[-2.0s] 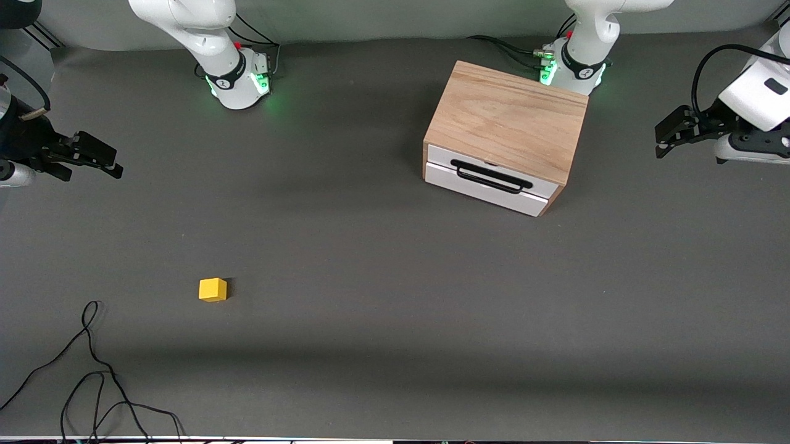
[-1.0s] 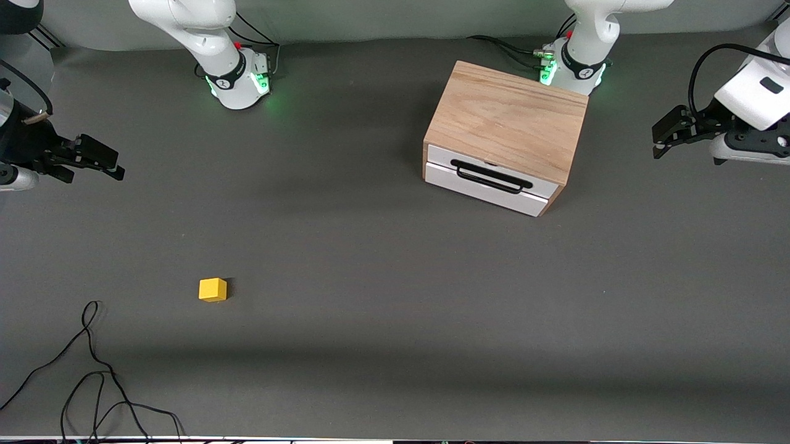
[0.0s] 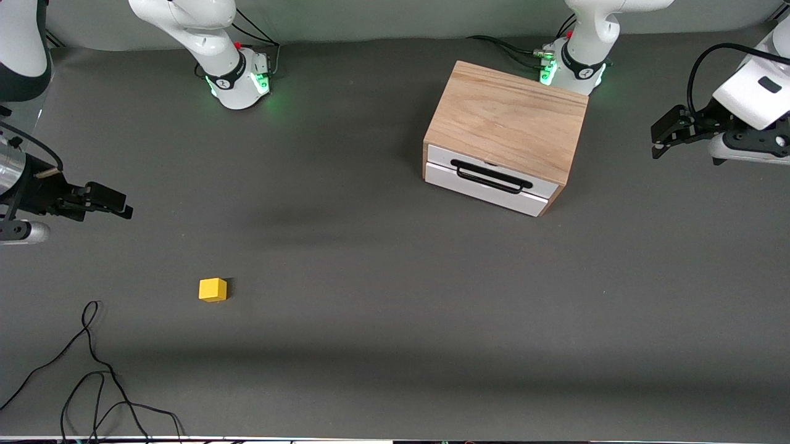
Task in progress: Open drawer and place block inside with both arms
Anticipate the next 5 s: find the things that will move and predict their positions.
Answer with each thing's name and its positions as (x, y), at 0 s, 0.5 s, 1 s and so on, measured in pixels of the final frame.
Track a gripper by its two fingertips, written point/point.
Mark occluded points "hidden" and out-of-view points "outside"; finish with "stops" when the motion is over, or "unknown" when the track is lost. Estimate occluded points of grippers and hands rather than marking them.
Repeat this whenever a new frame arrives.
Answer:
white-fronted drawer with black handle: (491, 173) (491, 173) (491, 173) (491, 173) (491, 173) (491, 173) (491, 173) (491, 173) (490, 176) (487, 185) (484, 193)
robot's left gripper: (656, 154)/(713, 160) (637, 157)/(691, 154) (572, 177)/(606, 147) (504, 198)/(527, 164) (474, 194)/(496, 164) (474, 201)/(493, 171) (474, 204)/(492, 174) (472, 210)/(491, 181) (472, 218)/(490, 189) (479, 248)/(497, 217) (477, 257)/(495, 225)
robot's right gripper: (86, 216)/(130, 214) (89, 231)/(133, 230) (105, 251)/(147, 249) (137, 275)/(175, 273) (167, 288)/(203, 285) (186, 291)/(219, 288) (195, 292)/(227, 289) (202, 292)/(224, 290) (201, 293)/(222, 291) (200, 295)/(221, 293) (196, 301)/(214, 299)

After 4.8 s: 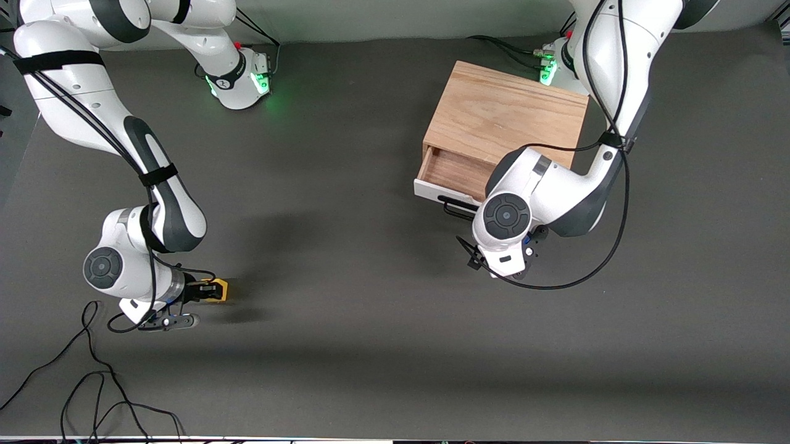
yellow block: (212, 290) (212, 290) (212, 290) (212, 290) (213, 294) (246, 283) (331, 243) (416, 202) (457, 181) stops
robot's left gripper: (478, 256)/(495, 225) (477, 263)/(495, 231) (505, 242)/(525, 204) (571, 200)/(613, 169) (632, 173)/(690, 162) (660, 189)/(717, 189) (669, 199)/(723, 195) (657, 195)/(711, 192) (659, 191)/(716, 191) (652, 179)/(708, 180) (650, 174)/(706, 178)
robot's right gripper: (198, 298)/(218, 296) (198, 301)/(210, 300) (188, 299)/(219, 296) (199, 292)/(226, 289) (201, 297)/(220, 295) (235, 282)/(256, 284) (346, 224)/(370, 228) (431, 186)/(455, 187) (447, 180)/(470, 183) stops

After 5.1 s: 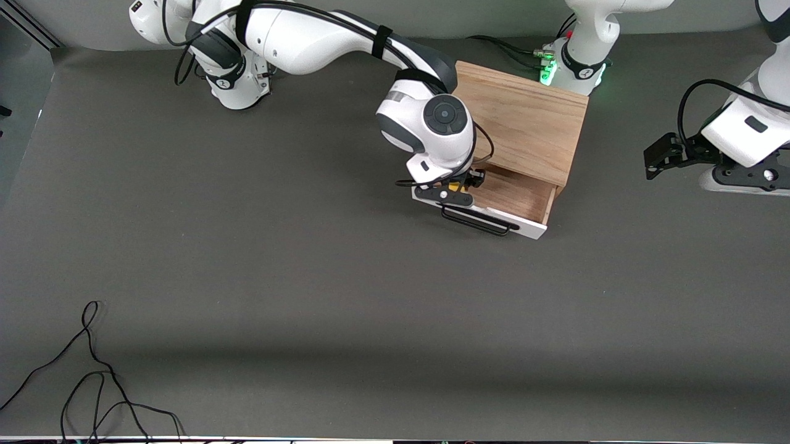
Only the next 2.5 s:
robot's right gripper: (445, 183)/(465, 187) (439, 189)/(472, 194) (393, 187)/(433, 199) (237, 220)/(280, 231) (124, 227)/(167, 235) (94, 209)/(138, 213)

